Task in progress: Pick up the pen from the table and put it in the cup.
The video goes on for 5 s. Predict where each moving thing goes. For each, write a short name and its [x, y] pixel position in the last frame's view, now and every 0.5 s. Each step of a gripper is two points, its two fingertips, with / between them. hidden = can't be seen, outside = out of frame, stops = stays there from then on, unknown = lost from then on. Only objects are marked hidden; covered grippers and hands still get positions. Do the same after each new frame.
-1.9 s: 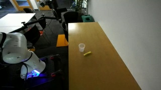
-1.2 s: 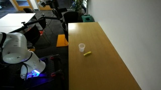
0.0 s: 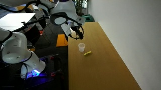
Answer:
gripper: [82, 39]/[78, 34] [83, 43]/[79, 39] [83, 45]/[79, 41] [83, 48]/[80, 43] [85, 53]/[82, 48] [88, 55]/[85, 50] [87, 55]/[84, 51] [87, 56]/[84, 52] stops

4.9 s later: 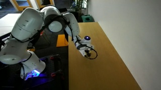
yellow pen: [87, 53] [87, 53] [87, 53] [88, 54] [88, 54] [88, 54] [90, 54] [89, 52] [86, 49] hidden hidden
gripper: [88, 56]/[85, 52] [88, 57]/[85, 53] [88, 57]/[85, 53] [89, 56]/[86, 52] [89, 54]/[88, 53] [89, 54]/[89, 53] [91, 54]/[91, 53] [91, 53]/[90, 52] [87, 49]/[86, 48] [87, 50]/[86, 48] [89, 50]/[88, 49]

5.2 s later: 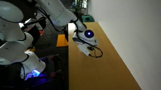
yellow pen: hidden hidden hidden hidden hidden hidden hidden hidden [82, 40] [82, 42] [81, 44]
gripper: [89, 49]/[88, 48] [88, 46]/[87, 45] [88, 46]/[87, 45] [88, 43]/[87, 43] [85, 41]/[84, 41] [84, 39]/[83, 39] [84, 38]/[82, 38] [83, 38]/[82, 38] [81, 38]/[80, 38] [82, 39]/[81, 39] [82, 41]/[80, 41]

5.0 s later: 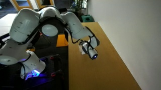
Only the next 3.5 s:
yellow pen: [81, 44] [81, 45] [81, 47] stops
gripper: [82, 41]/[80, 41] [81, 42]/[80, 42] [83, 43]/[79, 43] [84, 40]/[78, 41] [85, 37]/[79, 37] [89, 37]/[83, 36] [92, 40]/[86, 37] [87, 46]/[82, 41]

